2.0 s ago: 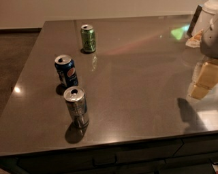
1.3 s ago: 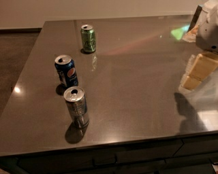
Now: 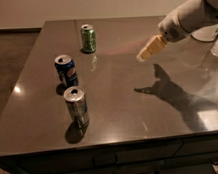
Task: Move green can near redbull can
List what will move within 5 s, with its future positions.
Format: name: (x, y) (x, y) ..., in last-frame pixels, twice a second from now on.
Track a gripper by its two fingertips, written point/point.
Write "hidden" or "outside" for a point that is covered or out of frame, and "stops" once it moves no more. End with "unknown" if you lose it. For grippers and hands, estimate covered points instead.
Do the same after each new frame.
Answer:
green soda can: (88, 39) (88, 39) (88, 39) (88, 39) (88, 39) (88, 39) (88, 39) (88, 39) (88, 39) (94, 38) (100, 38)
robot gripper: (139, 59)/(159, 26) (125, 54)/(145, 24) (111, 49)/(131, 22) (99, 45)/(119, 21) (91, 43)/(111, 20) (85, 41)/(105, 19) (79, 40)/(99, 19) (78, 39)/(94, 21) (80, 37)/(88, 28) (87, 37)/(95, 28) (94, 36)/(101, 27)

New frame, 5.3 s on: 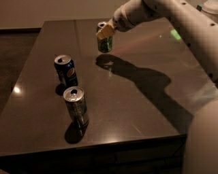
green soda can: (105, 37) (113, 42) (121, 48) (124, 54) (123, 57) (122, 59) (119, 67) (116, 77) (113, 88) (108, 94) (104, 100)
robot gripper: (98, 36)/(106, 27) (107, 42)/(113, 31) (116, 48)/(121, 36) (120, 56)/(123, 41) (120, 61)/(120, 43) (119, 63)/(118, 46) (117, 70)/(115, 53) (114, 81)/(111, 63) (112, 91)/(108, 72) (107, 98)/(103, 78) (103, 104)/(99, 84)

